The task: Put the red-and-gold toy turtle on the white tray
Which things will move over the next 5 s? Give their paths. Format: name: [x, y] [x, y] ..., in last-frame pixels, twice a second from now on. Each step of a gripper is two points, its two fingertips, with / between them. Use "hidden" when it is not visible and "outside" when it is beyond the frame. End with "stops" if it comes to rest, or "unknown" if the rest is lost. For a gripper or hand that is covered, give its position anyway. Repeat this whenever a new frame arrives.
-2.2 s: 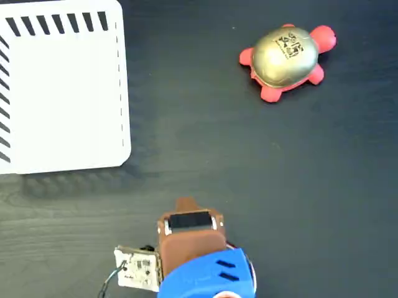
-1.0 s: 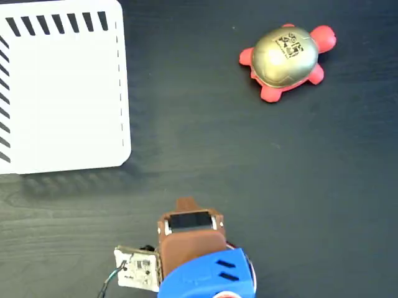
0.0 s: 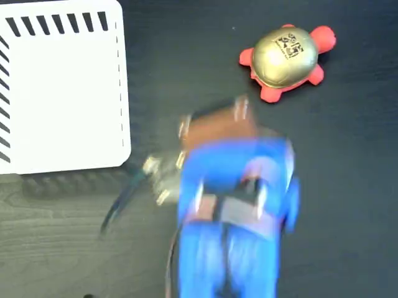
brown robot gripper: [225, 123]/[228, 129] [267, 43]/[277, 68] [269, 16]/[290, 57] [273, 16]/[296, 62] [277, 16]/[301, 66] [286, 17]/[313, 77] [280, 18]/[309, 81] [276, 22]/[304, 83] [273, 26]/[301, 83] [279, 31]/[300, 81] [285, 39]/[300, 78]

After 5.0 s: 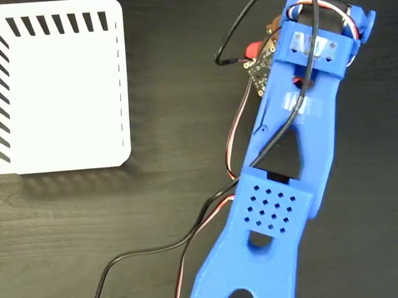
red-and-gold toy turtle: [292, 57] [289, 42] [287, 26] [213, 13] [149, 31] [88, 57] [63, 67] [57, 69] [57, 66] [53, 72] [58, 71]
brown robot gripper: [285, 39]/[300, 78] [283, 23]/[298, 63] [280, 7]/[295, 47] [206, 1]/[223, 32] [139, 19]/[159, 49] [73, 42]/[97, 74] [47, 52]/[72, 84] [41, 54]/[67, 86] [41, 52]/[67, 84] [30, 50]/[61, 88] [30, 44]/[66, 86]

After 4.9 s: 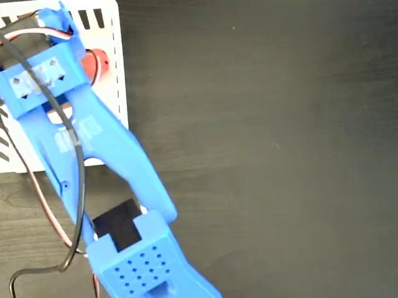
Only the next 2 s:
brown robot gripper: [29, 45]/[65, 87] [32, 42]/[69, 85] [84, 82]/[109, 111] [140, 124]/[152, 138] [180, 155]/[183, 159]

